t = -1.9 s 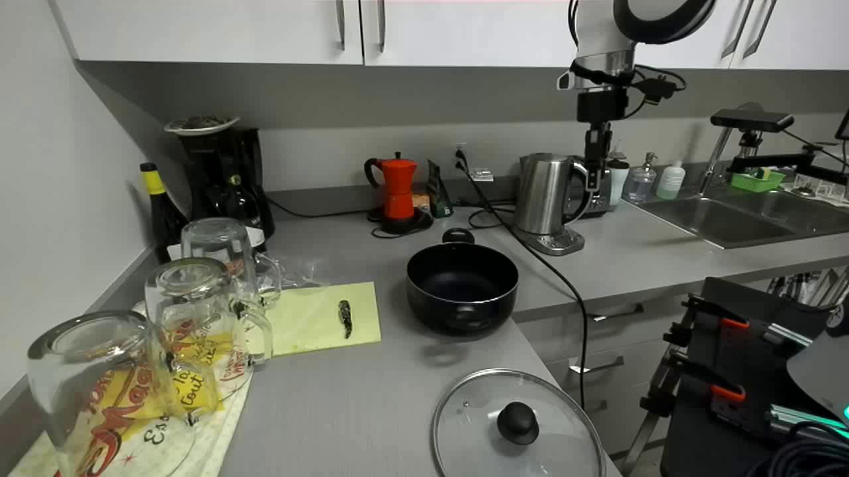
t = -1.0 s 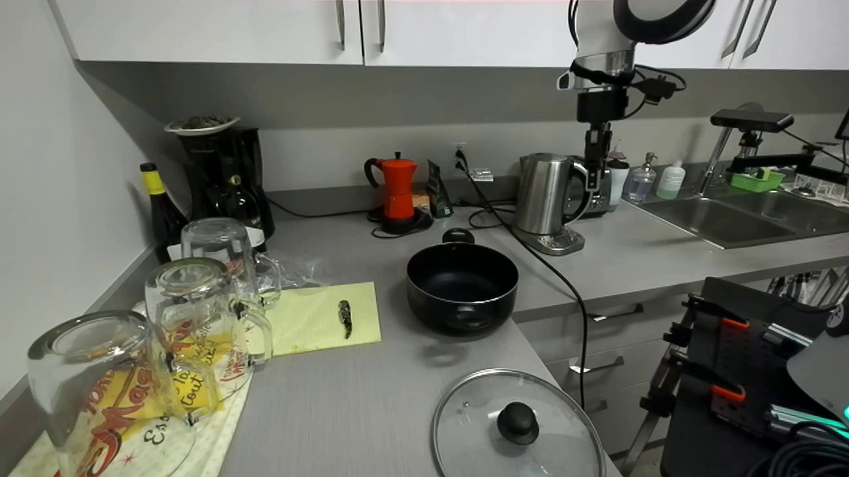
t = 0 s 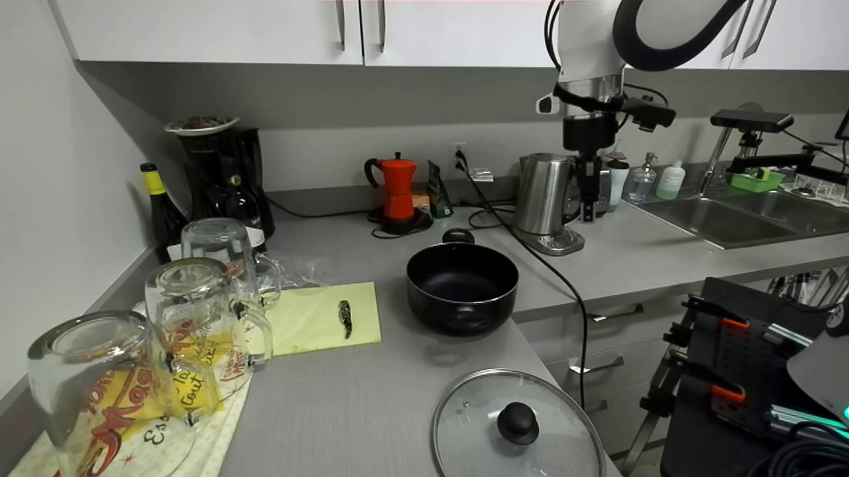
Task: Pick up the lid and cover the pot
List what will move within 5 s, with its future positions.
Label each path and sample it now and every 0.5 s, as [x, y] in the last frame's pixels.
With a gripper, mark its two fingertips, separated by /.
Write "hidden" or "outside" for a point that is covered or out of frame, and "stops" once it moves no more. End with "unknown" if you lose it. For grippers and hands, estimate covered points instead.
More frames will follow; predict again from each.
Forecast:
glass lid with black knob: [519, 436] [519, 436] [519, 436] [519, 436] [519, 436] [519, 436] [519, 436] [523, 439] [529, 447] [536, 461] [537, 433]
gripper: [584, 202]/[586, 221] [566, 242]/[579, 273] [546, 291]/[572, 332] [514, 336]/[544, 381] [497, 372]/[528, 420] [503, 399]/[536, 449] [504, 404]/[538, 454] [509, 413]/[527, 440] [515, 418]/[534, 445] [523, 446]/outside [527, 414]/[554, 450]

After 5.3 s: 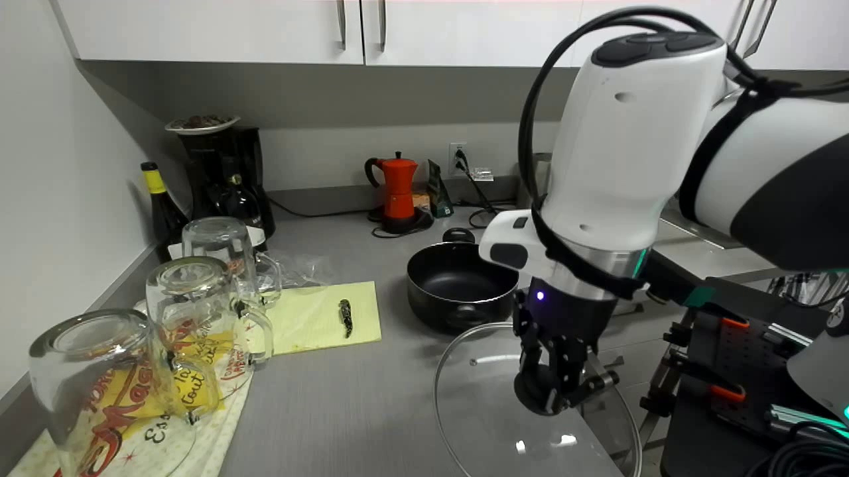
glass lid with black knob: [537, 412] [529, 337] [520, 262] [507, 232] [486, 221] [470, 233] [464, 249] [464, 260] [463, 266] stops
gripper: [525, 375]/[548, 408] [521, 292]/[532, 316] [520, 235]/[525, 251] [514, 198]/[516, 209] [486, 195]/[486, 204] [469, 210]/[467, 218] [463, 228]/[461, 237] [464, 238]/[461, 247] [465, 245]/[462, 253] stops

